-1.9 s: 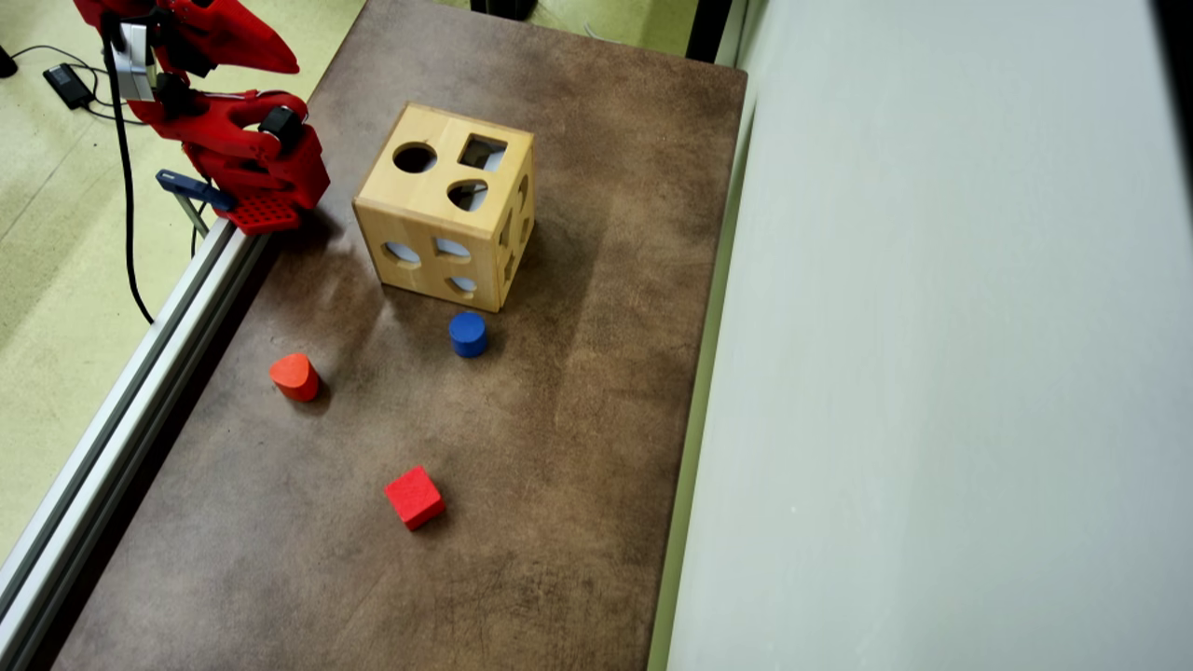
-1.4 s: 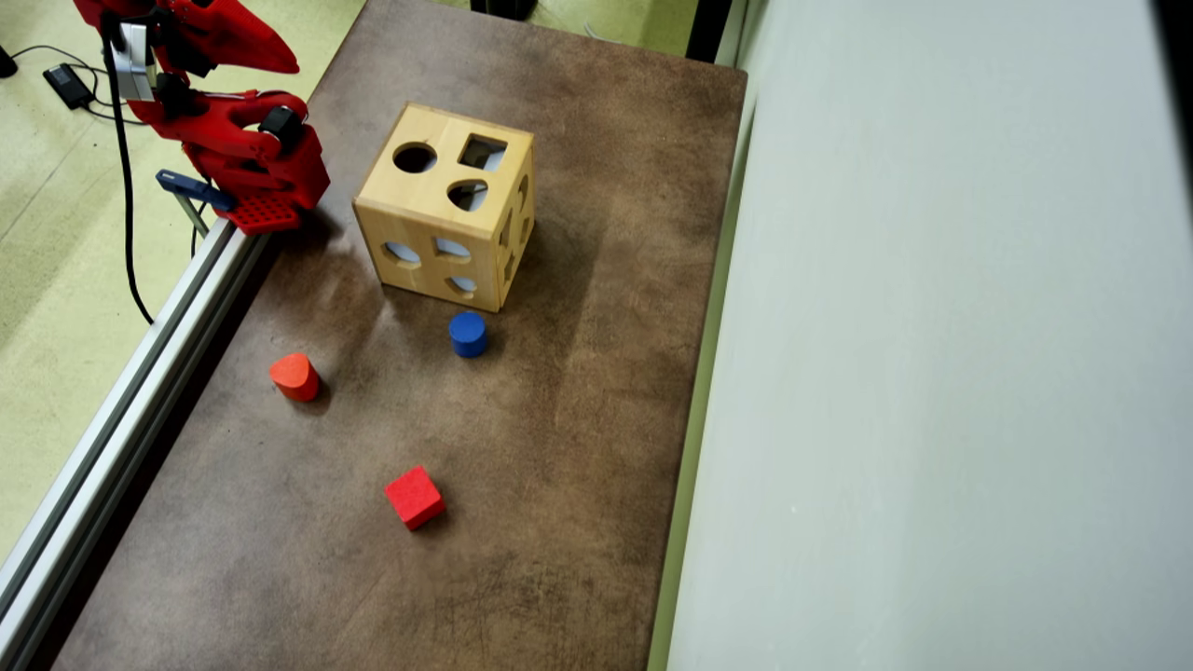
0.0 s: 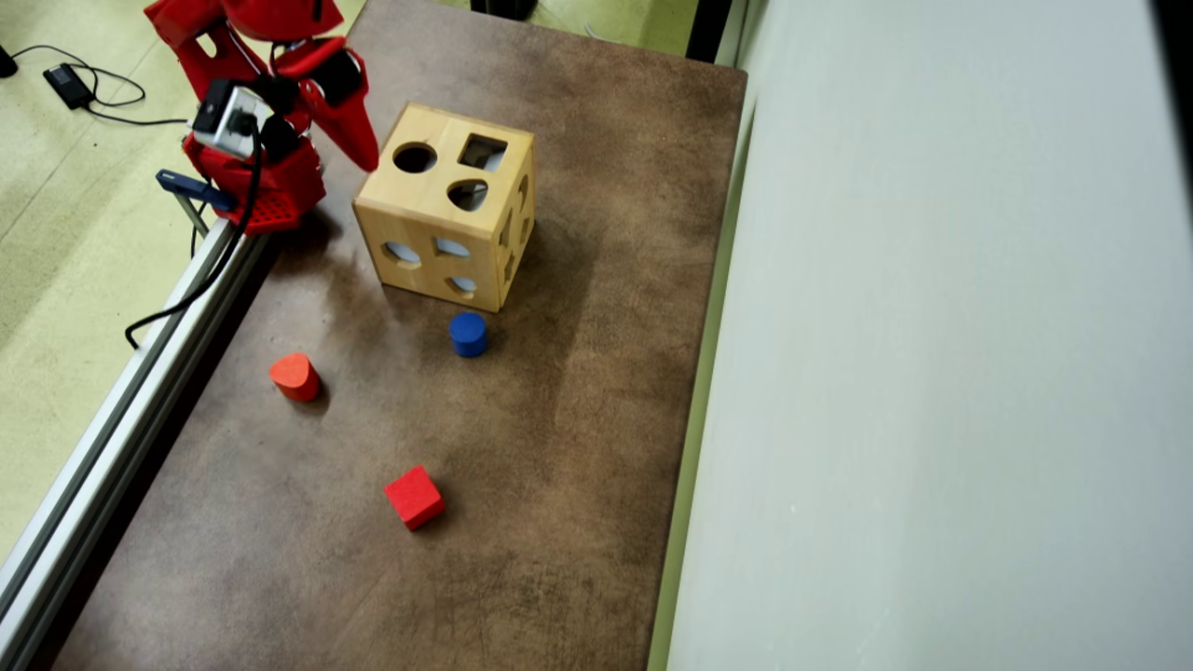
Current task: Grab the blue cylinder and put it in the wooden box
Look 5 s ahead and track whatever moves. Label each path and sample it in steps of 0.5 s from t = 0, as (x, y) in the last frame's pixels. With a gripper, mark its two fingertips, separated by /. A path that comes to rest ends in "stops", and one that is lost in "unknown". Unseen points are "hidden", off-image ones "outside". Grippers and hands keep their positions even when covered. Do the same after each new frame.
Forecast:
gripper: (372, 175)/(373, 175) (390, 329)/(391, 330) (455, 365)/(455, 366) (492, 333)/(493, 333) (474, 310)/(475, 311) (473, 310)/(474, 310) (458, 326)/(458, 326) (454, 323)/(455, 323) (444, 322)/(472, 347) stops

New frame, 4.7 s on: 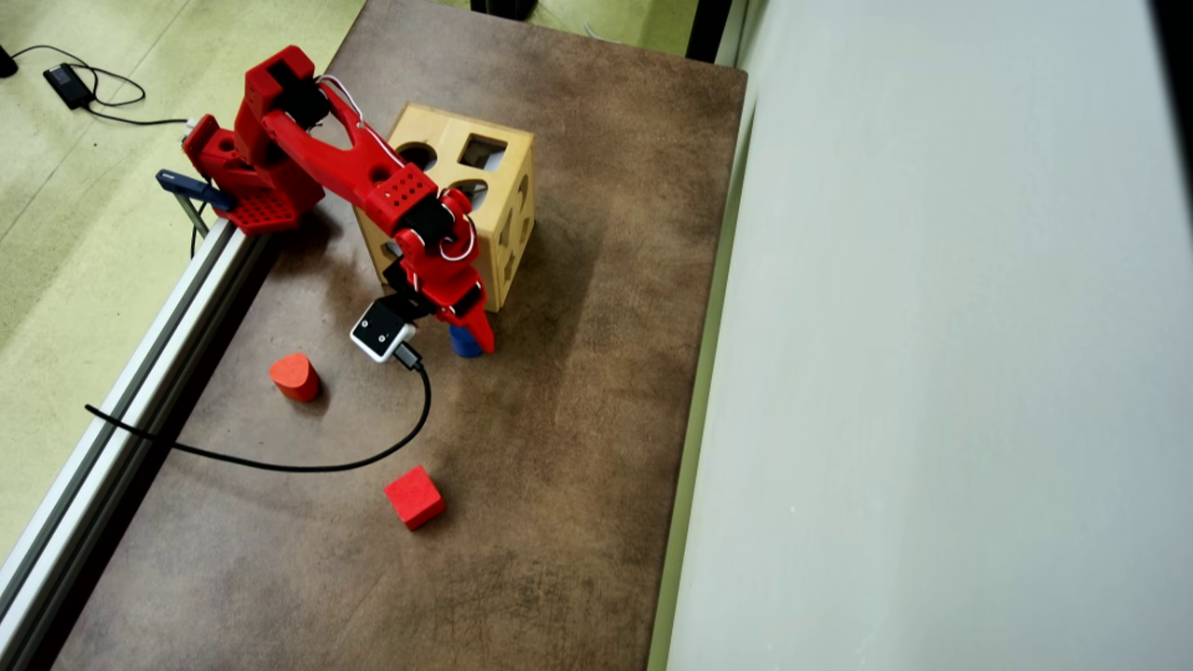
blue cylinder: (468, 335) (468, 335) (468, 335) (468, 335) (468, 335) (468, 336) (469, 338) (470, 339) (468, 315) (440, 244) (430, 185)
gripper: (443, 320)/(472, 347) (438, 318)/(470, 349) (439, 324)/(470, 355) (444, 329)/(476, 360) (450, 324)/(474, 345) (450, 324)/(470, 342) (450, 324)/(468, 340) (456, 329)/(473, 344) (461, 313)/(479, 327) (431, 240)/(450, 250) (443, 150)/(467, 153)

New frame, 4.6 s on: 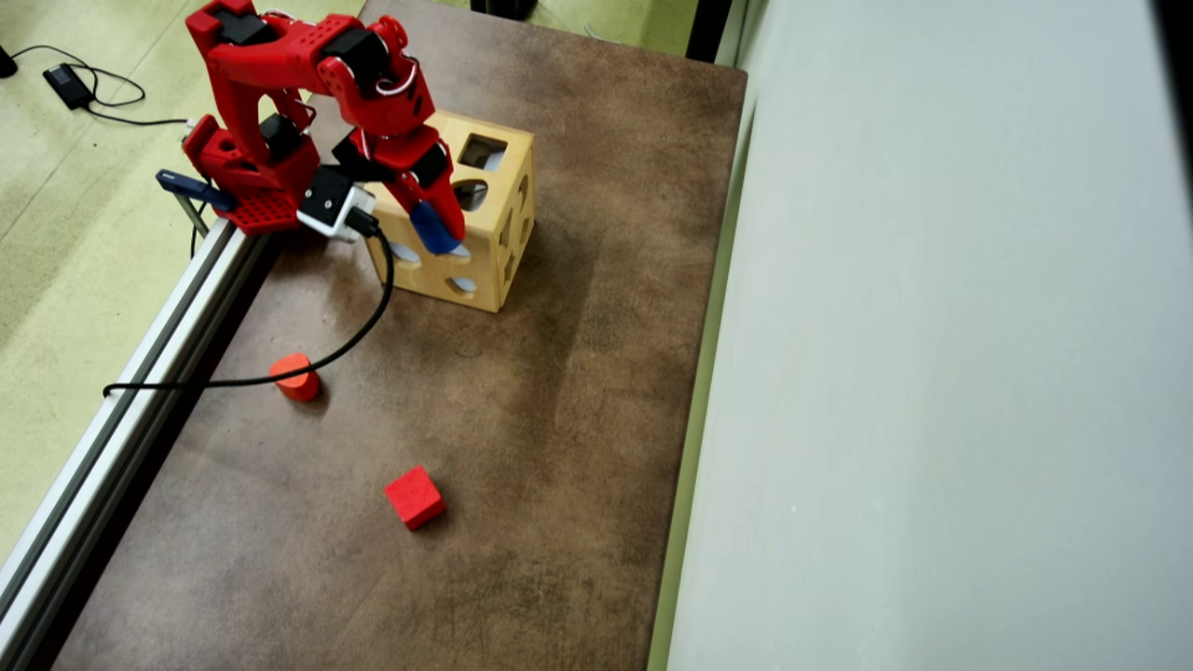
blue cylinder: (432, 227) (429, 175) (426, 133) (420, 135) (415, 137) (414, 141) (414, 142) stops
gripper: (424, 220)/(444, 231) (442, 138)/(467, 139) (406, 137)/(431, 139) (396, 143)/(421, 146) (394, 141)/(420, 142) (391, 143)/(417, 144) stops

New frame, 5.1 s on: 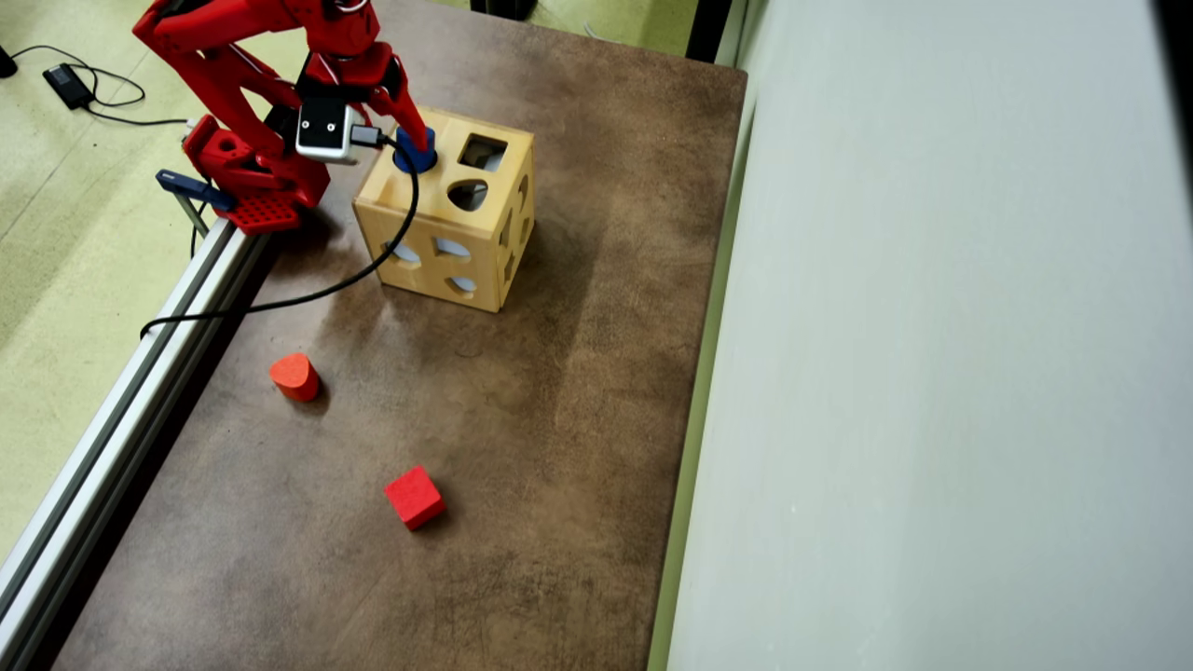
gripper: (382, 149)/(408, 152) (382, 155)/(382, 155) (398, 172)/(398, 172) (406, 169)/(406, 169) (403, 163)/(403, 163) (390, 154)/(390, 154) (311, 80)/(311, 80) (295, 74)/(295, 74) stops

